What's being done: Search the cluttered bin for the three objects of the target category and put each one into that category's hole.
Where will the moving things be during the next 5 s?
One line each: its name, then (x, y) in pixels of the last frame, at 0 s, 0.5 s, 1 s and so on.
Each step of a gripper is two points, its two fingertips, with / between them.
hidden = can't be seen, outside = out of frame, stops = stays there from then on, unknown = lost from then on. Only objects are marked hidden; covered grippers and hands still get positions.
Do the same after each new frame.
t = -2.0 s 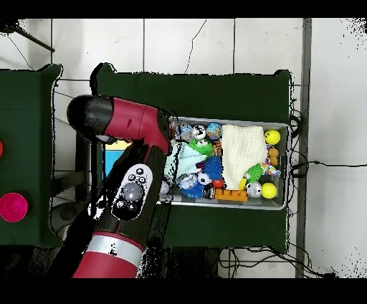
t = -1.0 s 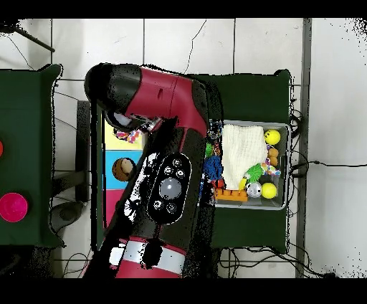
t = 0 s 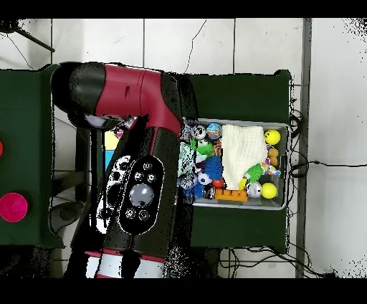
gripper: (125, 116)/(137, 123) (125, 116)/(136, 124) (129, 119)/(130, 120) (128, 120)/(128, 120) (133, 113)/(133, 113) (141, 117)/(141, 117) (139, 123)/(139, 123) (119, 127)/(119, 127) (122, 126)/(122, 126) (131, 127)/(131, 127) (131, 127)/(131, 127)

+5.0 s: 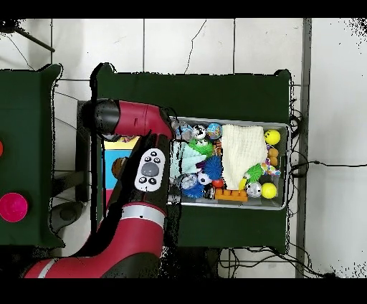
multicolored patterned cloth: (123, 132) (123, 132) (122, 133) (121, 133) (121, 133) (119, 132) (118, 130) (118, 128) hidden hidden (123, 121)
gripper: (131, 127)/(131, 127) (131, 127)/(131, 127) (129, 126)/(129, 126) (128, 120)/(128, 120) (127, 117)/(127, 117) (119, 121)/(119, 121) (120, 121)/(120, 121) (126, 117)/(126, 117) (129, 118)/(129, 118) (128, 108)/(128, 108) (125, 104)/(125, 104)

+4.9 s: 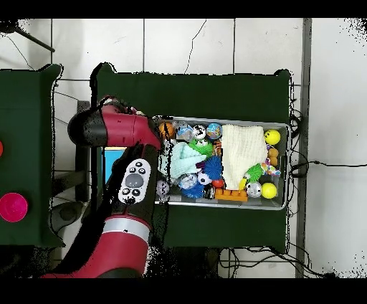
multicolored patterned cloth: (123, 120) (123, 121) (125, 127) (129, 132) (130, 135) (128, 136) (125, 135) (124, 133) (124, 129) (123, 129) (121, 130)
gripper: (127, 104)/(127, 104) (121, 109)/(121, 109) (118, 129)/(118, 129) (127, 132)/(127, 132) (133, 144)/(133, 144) (130, 146)/(130, 146) (124, 142)/(124, 142) (124, 142)/(124, 142) (126, 135)/(126, 135) (130, 130)/(130, 130) (130, 130)/(130, 130)

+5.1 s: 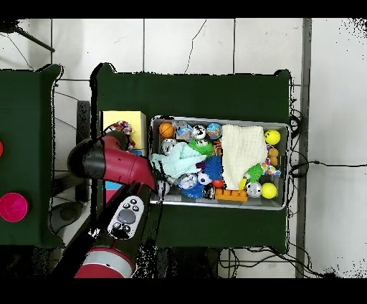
gripper: (129, 130)/(129, 130) (128, 130)/(128, 130) (128, 134)/(128, 134) (126, 137)/(126, 137) (136, 139)/(136, 139) (140, 139)/(140, 139) (140, 138)/(140, 138) (140, 138)/(140, 138) (140, 137)/(140, 137) (137, 136)/(137, 136) (128, 138)/(128, 138)

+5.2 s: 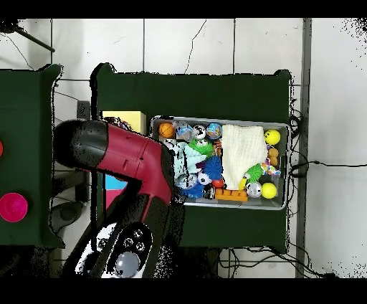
gripper: (126, 134)/(126, 134) (149, 126)/(149, 126) (154, 131)/(154, 131) (146, 138)/(146, 138) (142, 137)/(142, 137) (142, 132)/(142, 132) (140, 130)/(140, 130) (136, 129)/(136, 129) (132, 126)/(132, 126) (130, 125)/(130, 125) (131, 131)/(131, 131)

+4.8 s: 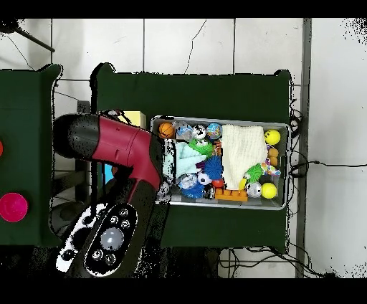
gripper: (129, 127)/(129, 127) (132, 136)/(132, 136) (129, 137)/(129, 137) (116, 134)/(116, 134) (121, 134)/(121, 134) (126, 133)/(126, 133) (125, 138)/(125, 138) (126, 138)/(126, 138) (140, 134)/(140, 134) (166, 140)/(166, 140) (172, 158)/(172, 158)

